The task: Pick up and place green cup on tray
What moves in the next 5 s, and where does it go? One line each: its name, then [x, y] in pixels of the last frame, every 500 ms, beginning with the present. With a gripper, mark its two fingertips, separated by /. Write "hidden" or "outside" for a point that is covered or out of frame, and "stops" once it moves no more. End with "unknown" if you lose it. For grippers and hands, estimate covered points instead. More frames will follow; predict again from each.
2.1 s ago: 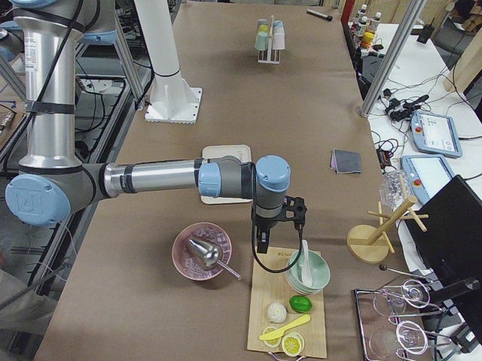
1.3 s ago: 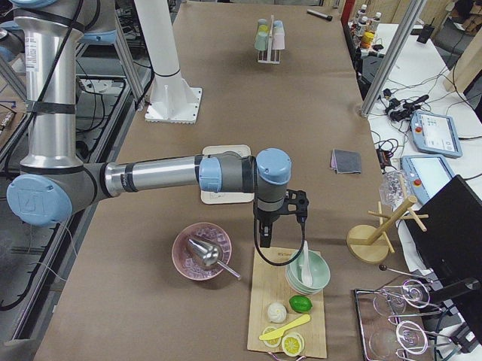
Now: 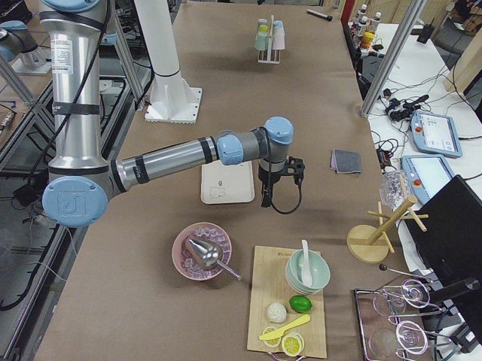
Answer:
robot's left gripper: [260, 6]/[257, 9] [251, 6]/[248, 8] [247, 8]/[243, 10] [249, 16]/[245, 21] [247, 18]/[243, 22] [246, 20]/[242, 25] [244, 26]/[238, 32] [242, 29]/[235, 35] [240, 35]/[233, 41] [238, 36]/[232, 43] [240, 33]/[232, 45]
robot's right gripper: [265, 186]/[264, 207] [257, 184]/[256, 204] [251, 192]/[250, 212] [248, 192]/[246, 211] [244, 191]/[242, 208] [241, 191]/[239, 207] [239, 195]/[237, 207] [237, 197]/[236, 208] [237, 199]/[237, 207] stops

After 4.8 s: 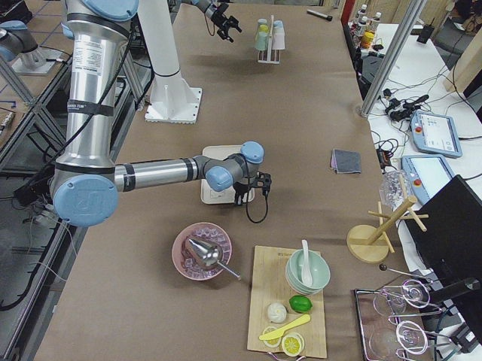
cream rectangular tray: [227, 174] [227, 174] [227, 174] [229, 173] [231, 173] [234, 171] [239, 164] [246, 155] [253, 145] [262, 128] [267, 115]
robot's left gripper: [239, 35]/[231, 45] [241, 31]/[234, 43] [241, 31]/[237, 40] [240, 37]/[238, 40] [239, 39]/[239, 38] [239, 40]/[240, 37] [240, 45]/[241, 43] [243, 46]/[244, 43] [247, 44]/[247, 40] stops
robot's right gripper: [237, 201]/[237, 206] [237, 202]/[237, 207] [237, 203]/[236, 207] [237, 204]/[237, 206] [237, 204]/[237, 205] [240, 201]/[240, 203] [245, 190]/[245, 191] [254, 177]/[254, 178] [259, 168]/[259, 169] [267, 154]/[267, 155] [274, 136]/[274, 137]

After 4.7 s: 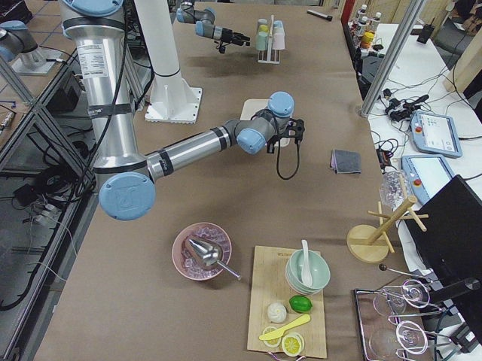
cream rectangular tray: [265, 123] [268, 111] [272, 99] [269, 97] [265, 99] [261, 100] stops
robot's left gripper: [247, 47]/[247, 43] [249, 47]/[249, 43] [250, 47]/[250, 43] [251, 48]/[250, 44] [251, 49]/[250, 45] [253, 49]/[251, 46] [254, 49]/[252, 45] stops
robot's right gripper: [270, 148]/[269, 149] [276, 132]/[276, 133] [281, 121]/[281, 122] [272, 113]/[272, 114] [267, 113]/[267, 114] [267, 117]/[267, 118] [268, 113]/[268, 120] [275, 113]/[274, 129] [283, 128]/[284, 146] [277, 152]/[278, 171] [267, 172]/[266, 193]

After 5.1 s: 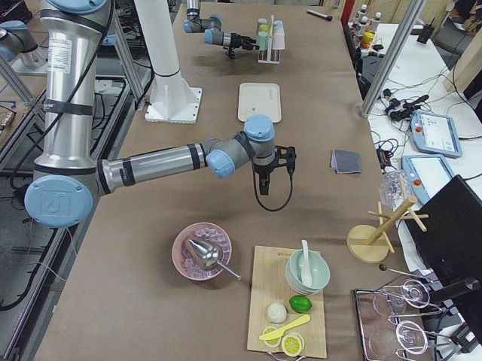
robot's right gripper: [267, 176]/[266, 198] [267, 199]/[264, 223] [269, 206]/[266, 230] [267, 205]/[266, 230] [264, 205]/[265, 230] [263, 205]/[264, 229] [259, 203]/[259, 228] [257, 205]/[257, 229] [255, 206]/[255, 231] stops

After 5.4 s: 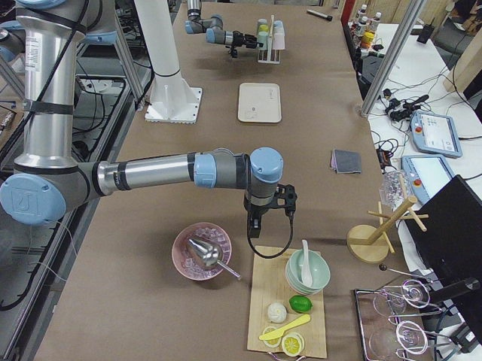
pale green cup: [262, 41] [262, 37] [263, 33] [263, 30] [263, 25] [263, 19] [261, 19] [259, 23] [256, 27] [252, 32] [250, 46]
robot's left gripper: [260, 48]/[259, 44] [260, 47]/[259, 43] [260, 43]/[259, 39] [260, 36]/[259, 33] [260, 31]/[259, 28] [260, 26]/[259, 25] [260, 20]/[258, 25] [258, 20]/[254, 32] [255, 20]/[251, 32] [251, 31]/[247, 41] [249, 43]/[245, 51]
robot's right gripper: [253, 209]/[253, 234] [253, 209]/[253, 234] [253, 209]/[252, 235] [252, 210]/[251, 235] [253, 209]/[252, 235] [253, 210]/[251, 235] [252, 212]/[251, 237] [251, 214]/[249, 239] [251, 214]/[249, 239] [251, 213]/[249, 239] [248, 218]/[246, 244]

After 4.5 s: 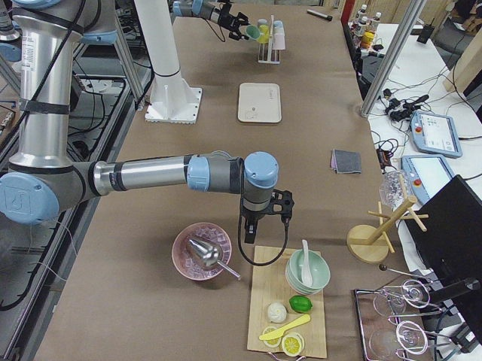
pale green cup: [252, 32] [250, 46] [249, 60] [258, 68] [267, 76] [273, 84] [273, 89] [272, 92] stops
robot's left gripper: [251, 31]/[247, 41] [249, 43]/[245, 51] [249, 58]/[245, 65] [254, 67]/[251, 73] [268, 75]/[267, 82] [272, 81]/[271, 89] [272, 86]/[271, 94] [271, 87]/[269, 96] [270, 88]/[268, 97] [268, 87]/[266, 96] [268, 79]/[265, 87]

